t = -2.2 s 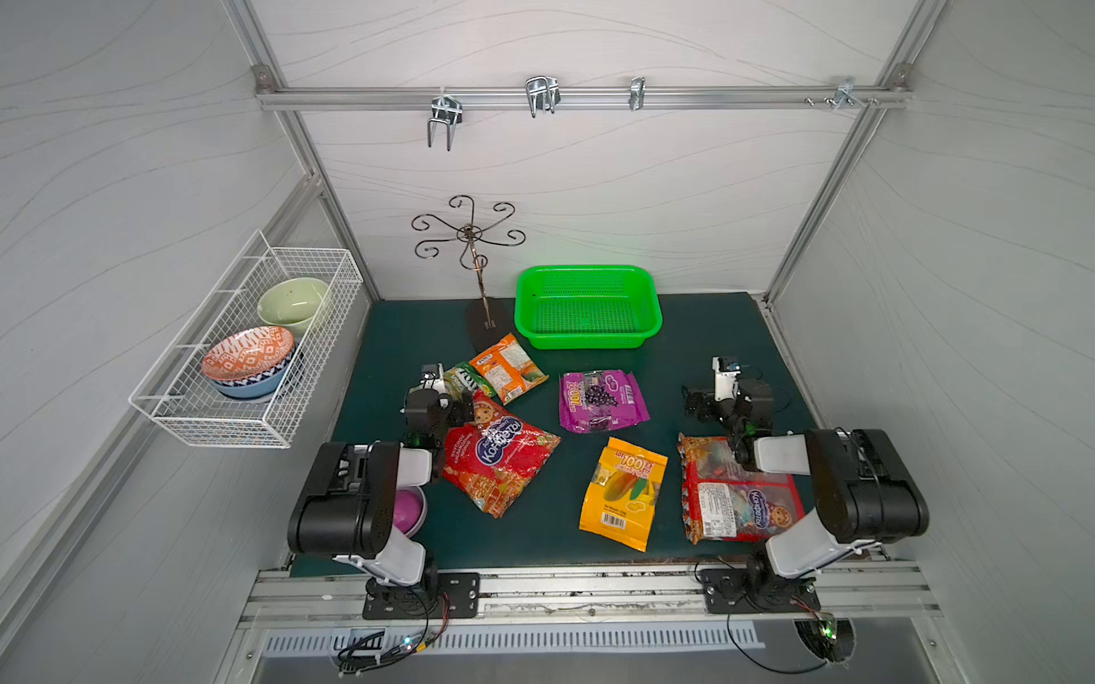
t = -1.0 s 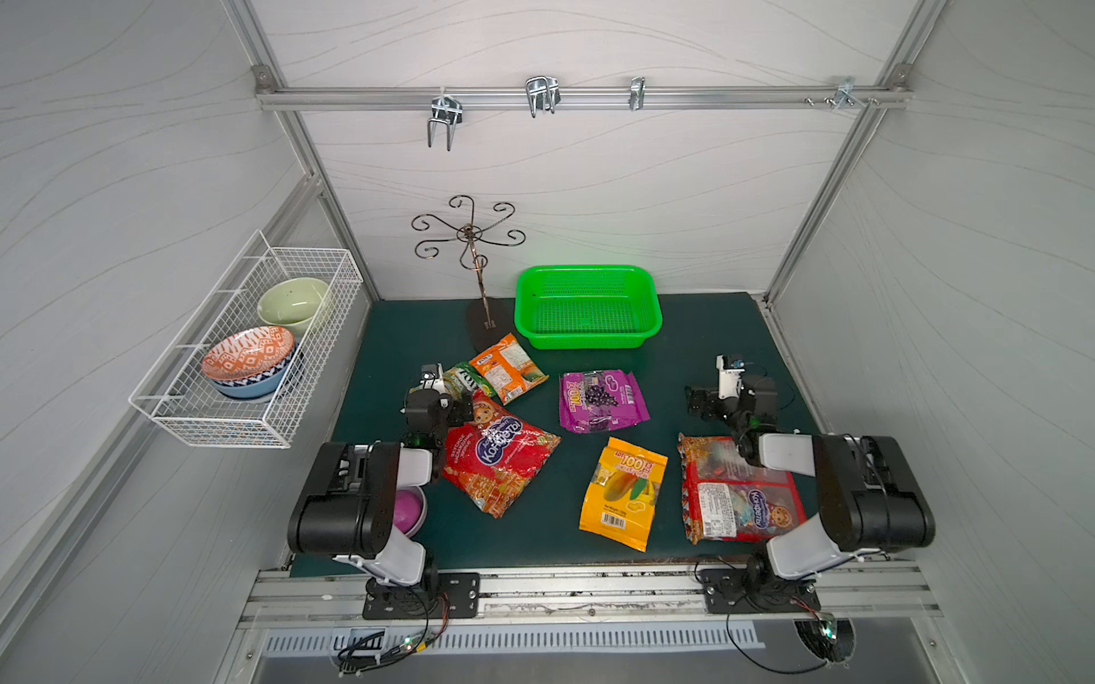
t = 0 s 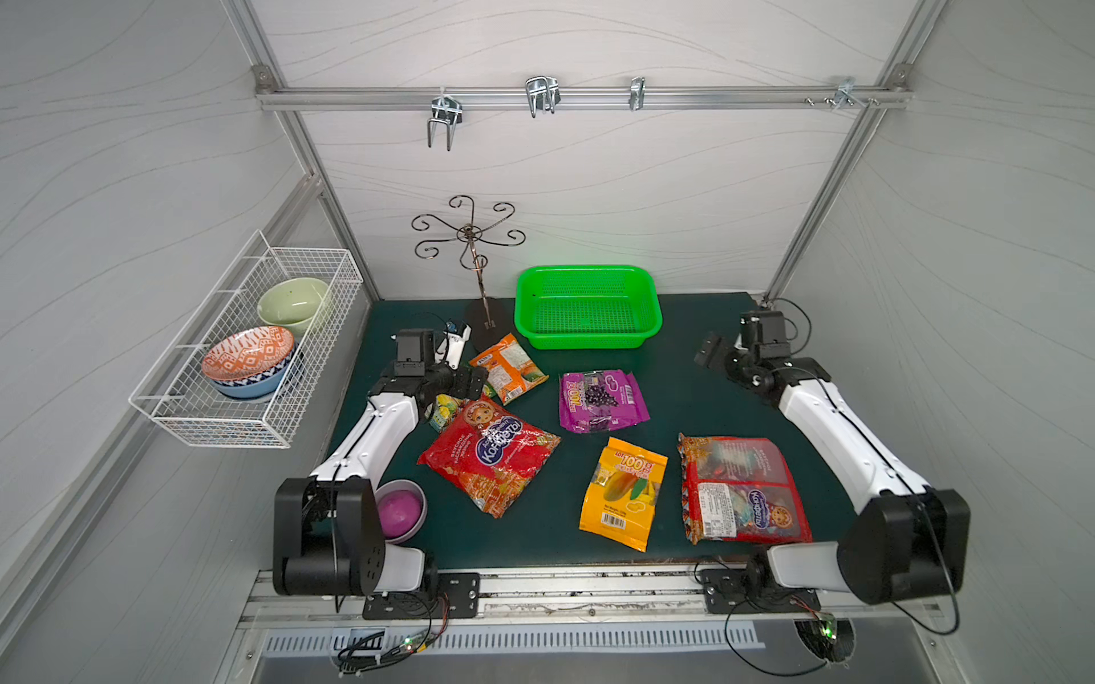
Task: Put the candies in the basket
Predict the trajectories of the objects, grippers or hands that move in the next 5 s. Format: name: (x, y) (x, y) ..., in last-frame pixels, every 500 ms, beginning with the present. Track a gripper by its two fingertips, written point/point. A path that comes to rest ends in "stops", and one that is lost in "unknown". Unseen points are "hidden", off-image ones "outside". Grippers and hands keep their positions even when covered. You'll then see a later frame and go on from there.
green plastic basket: (587, 306) (587, 306) (593, 310) (633, 327) (691, 344) (701, 347) (712, 349) stops
robot's left gripper: (451, 363)/(487, 375) (450, 400)/(485, 415) (448, 413)/(484, 426) (455, 418)/(489, 430) (461, 422)/(494, 433) (460, 425)/(494, 436) (473, 430)/(503, 439) (504, 398)/(531, 396) (539, 399)/(564, 399) (545, 404)/(569, 403) (554, 399)/(567, 398)
robot's right gripper: (703, 352)/(741, 371) (641, 324)/(676, 337) (649, 335)/(672, 346) (694, 360)/(712, 372) (767, 397)/(784, 415) (763, 372)/(793, 397) (602, 398)/(633, 381) (648, 394)/(672, 397) (650, 413)/(665, 422) (644, 409)/(652, 414) (632, 412)/(639, 415)

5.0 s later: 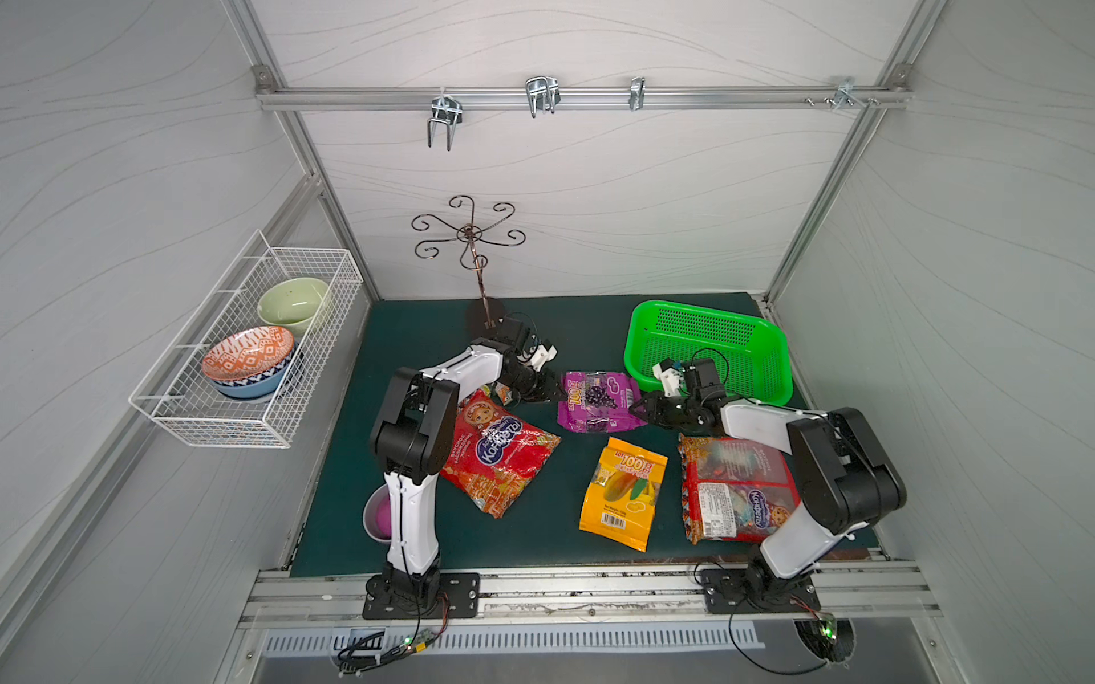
green plastic basket: (708, 354) (708, 354) (708, 354) (708, 354) (708, 355) (706, 356) (703, 358) (683, 364) (644, 374) (625, 380) (626, 380)
purple candy bag: (602, 400) (600, 400) (600, 401) (589, 399) (581, 373) (630, 330) (669, 342) (647, 361) (599, 373) (576, 373) (575, 354)
robot's left gripper: (554, 399)/(567, 398) (558, 399)/(560, 399) (562, 402)/(565, 402) (563, 401)/(563, 401) (534, 382)/(534, 382) (595, 316)/(595, 316) (638, 346)/(638, 346) (625, 352)/(625, 352) (565, 362)/(565, 362) (548, 362)/(548, 362) (553, 336)/(553, 336)
robot's right gripper: (632, 412)/(639, 415) (636, 412)/(644, 414) (637, 415)/(641, 416) (632, 418)/(632, 418) (606, 391)/(606, 391) (680, 340)/(680, 340) (716, 364)/(716, 364) (688, 376)/(688, 376) (630, 394)/(630, 394) (621, 393)/(621, 393) (605, 379)/(605, 379)

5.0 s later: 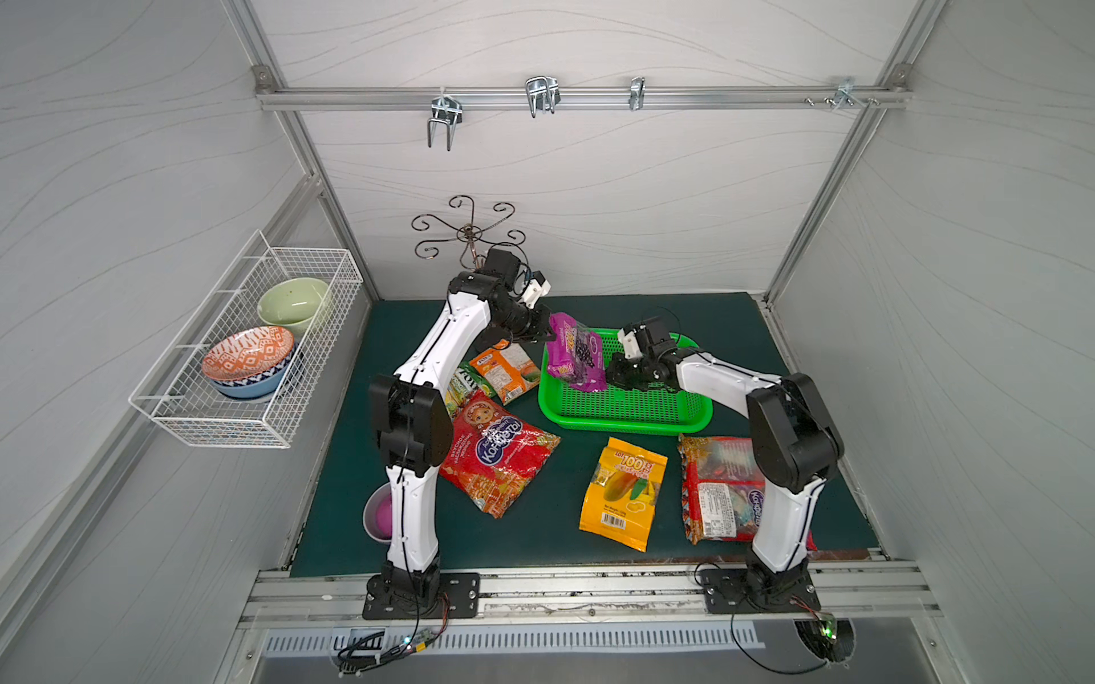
robot's left gripper: (553, 336)/(553, 336) (545, 337)/(545, 337) (543, 338)/(543, 338) (540, 332)/(544, 331) (534, 335)/(543, 334) (533, 350)/(543, 348) (552, 354)/(557, 354) (551, 355)/(557, 355) (537, 400)/(551, 403) (546, 416)/(560, 425) (545, 415)/(558, 425)
robot's right gripper: (604, 379)/(604, 379) (588, 382)/(588, 382) (590, 380)/(602, 383) (599, 366)/(604, 367) (582, 370)/(584, 371) (582, 370)/(586, 371) (592, 363)/(598, 364) (616, 374)/(633, 372) (652, 452)/(669, 452) (659, 460)/(672, 462) (657, 464)/(657, 464)

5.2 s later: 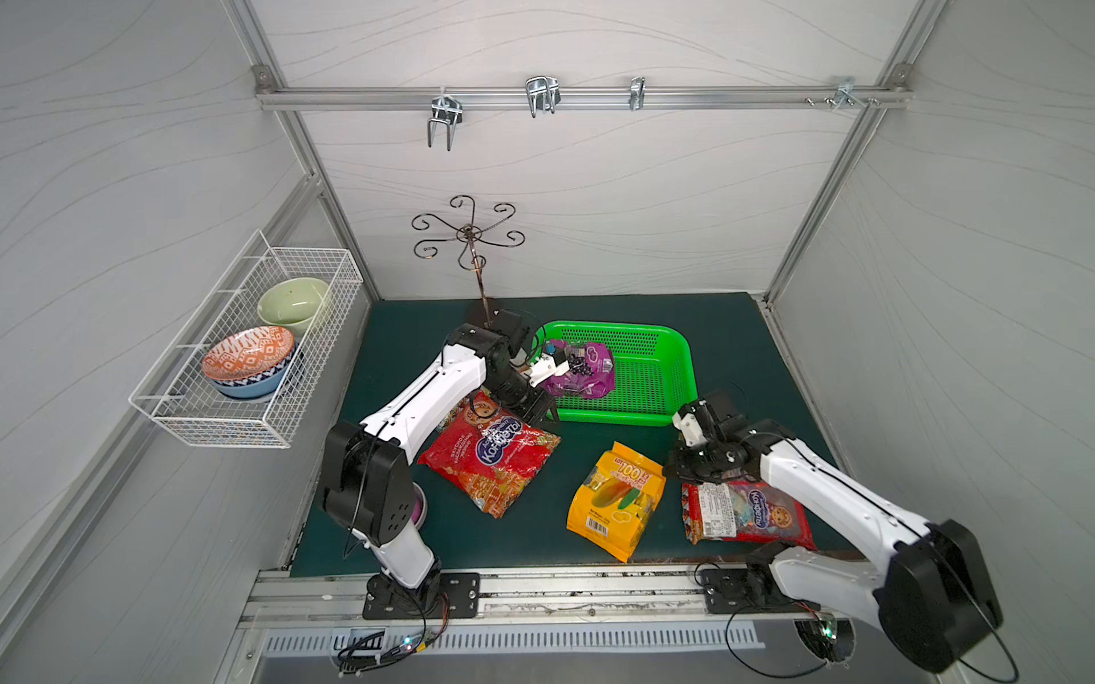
yellow mango candy bag: (618, 501) (614, 508) (611, 515) (610, 512) (616, 488) (636, 442) (607, 391) (591, 375) (594, 359) (631, 357) (638, 360)
robot's left gripper: (544, 415)/(557, 425) (542, 420)/(554, 431) (528, 457)/(538, 470) (527, 460)/(537, 473) (532, 443)/(542, 456) (533, 413)/(544, 423) (525, 391)/(538, 398) (523, 382)/(537, 387) (523, 381)/(537, 385) (540, 365)/(555, 369) (546, 371)/(561, 375)
robot's right gripper: (665, 474)/(665, 474) (654, 500)/(676, 506) (645, 490)/(661, 491) (640, 496)/(641, 496) (642, 467)/(642, 467) (629, 428)/(629, 428) (605, 365)/(605, 365) (585, 346)/(585, 346) (601, 337)/(601, 337) (643, 325)/(643, 325) (642, 334)/(642, 334)

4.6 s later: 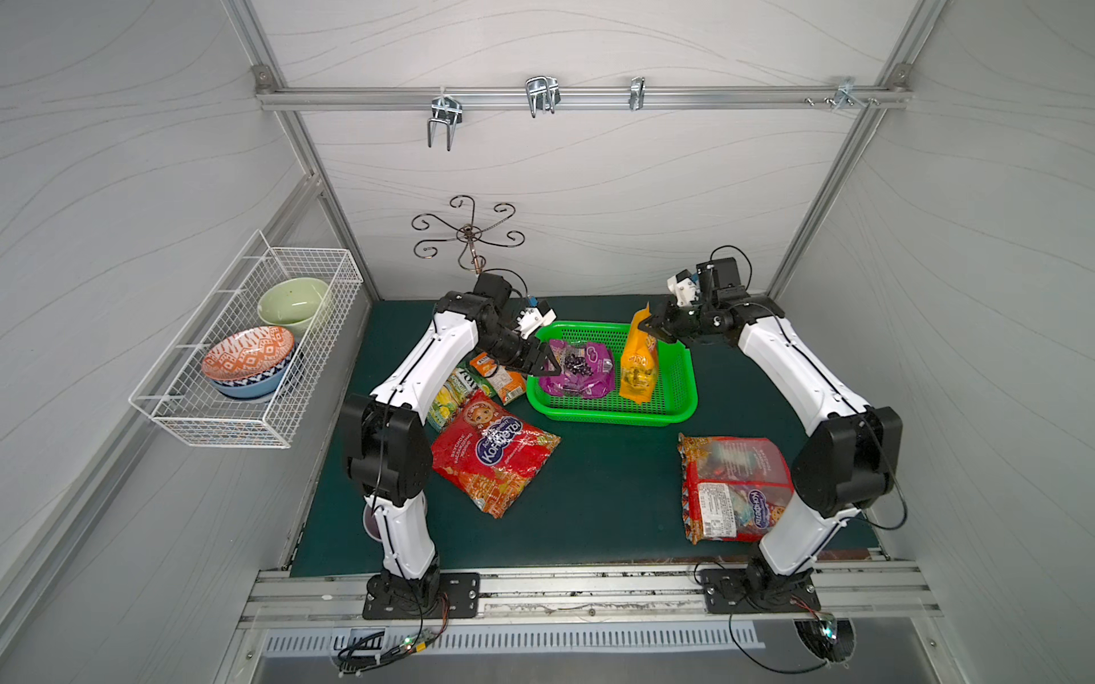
robot's left gripper: (543, 368)/(558, 371) (548, 373)/(563, 377) (578, 366)/(593, 372) (576, 367)/(592, 373) (552, 368)/(568, 373) (512, 393)/(528, 398) (471, 395)/(493, 400) (440, 383)/(476, 391) (458, 382)/(474, 386) (447, 370)/(474, 377) (466, 358)/(487, 360)
robot's right gripper: (640, 328)/(640, 328) (655, 339)/(655, 339) (676, 365)/(685, 369) (653, 371)/(659, 372) (667, 372)/(685, 376) (658, 383)/(667, 386) (654, 377)/(668, 381) (643, 356)/(660, 352) (622, 377)/(639, 369) (622, 378)/(639, 369) (611, 386)/(629, 376)

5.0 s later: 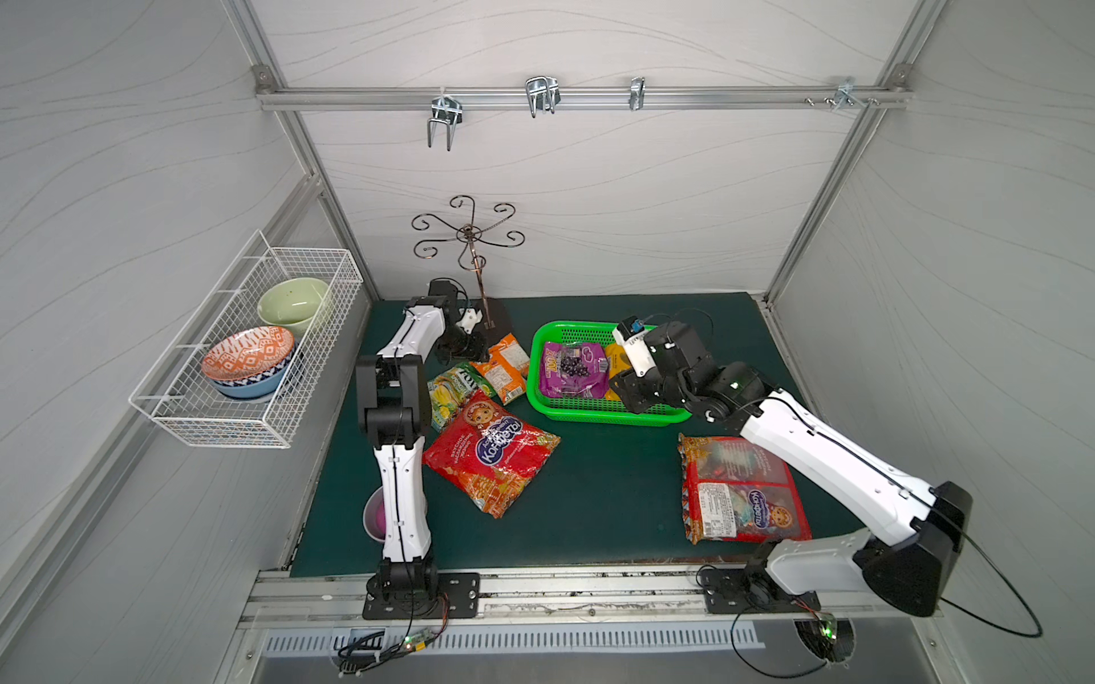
orange candy bag: (503, 368) (505, 368) (508, 368) (508, 370) (512, 375) (518, 381) (541, 386) (578, 453) (573, 440) (577, 428) (587, 402)
robot's left gripper: (466, 358)/(487, 360) (478, 360)/(494, 360) (490, 362)/(494, 361) (495, 364)/(495, 364) (502, 360)/(502, 360) (514, 372)/(514, 372) (523, 384)/(523, 384) (558, 427)/(558, 427) (560, 418)/(560, 418) (562, 408)/(562, 408) (529, 340)/(543, 382)
robot's right gripper: (611, 386)/(629, 376) (609, 387)/(627, 377) (607, 385)/(624, 375) (609, 384)/(627, 374) (608, 377)/(631, 362) (598, 414)/(608, 379) (594, 424)/(591, 384) (601, 427)/(598, 392) (604, 443)/(600, 426) (595, 422)/(595, 422) (598, 394)/(598, 394)

